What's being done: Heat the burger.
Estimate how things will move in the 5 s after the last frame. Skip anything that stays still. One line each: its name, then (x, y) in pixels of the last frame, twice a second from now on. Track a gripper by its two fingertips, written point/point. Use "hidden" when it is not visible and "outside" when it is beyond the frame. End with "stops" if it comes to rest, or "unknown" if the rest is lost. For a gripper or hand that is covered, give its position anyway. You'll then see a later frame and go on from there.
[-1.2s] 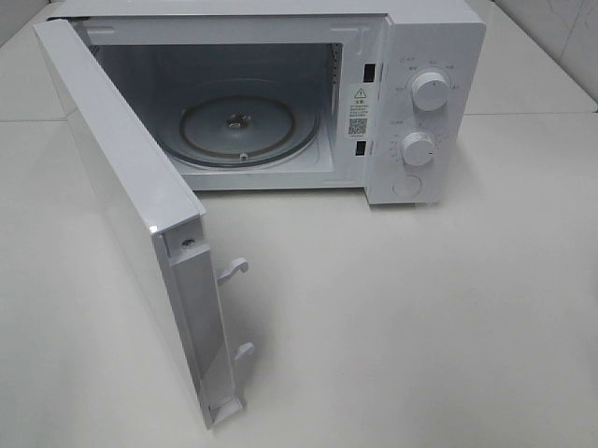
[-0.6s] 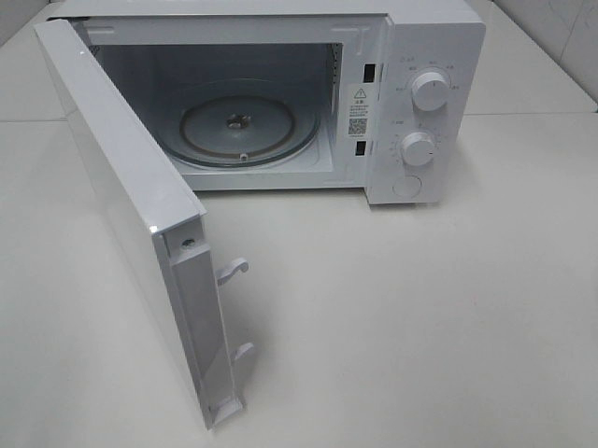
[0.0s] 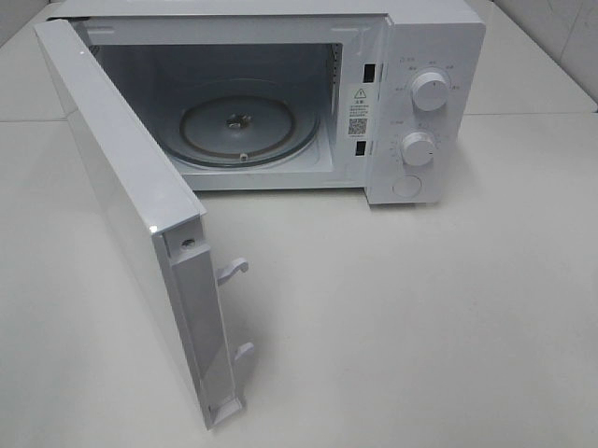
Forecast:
white microwave door: (131, 191) (131, 191) (131, 191) (131, 191) (131, 191) (131, 191) (132, 191) (153, 181) (189, 161) (206, 143) (219, 123)
black gripper: outside outside outside outside outside outside outside (90, 141)/(86, 189) (111, 126)/(113, 170) (141, 122)/(154, 159) (175, 110)/(199, 141)

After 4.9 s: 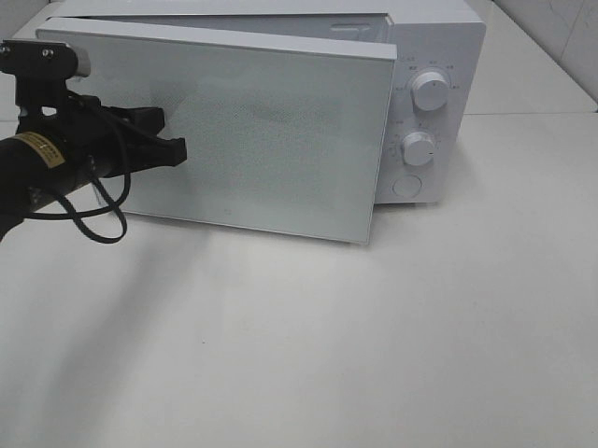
white microwave door: (219, 130) (220, 117) stops
black gripper: (163, 119)/(185, 150) (209, 98)/(236, 130) (257, 87)/(285, 125) (264, 91)/(304, 132) (227, 108)/(264, 162) (110, 100)/(144, 170) outside outside outside outside outside

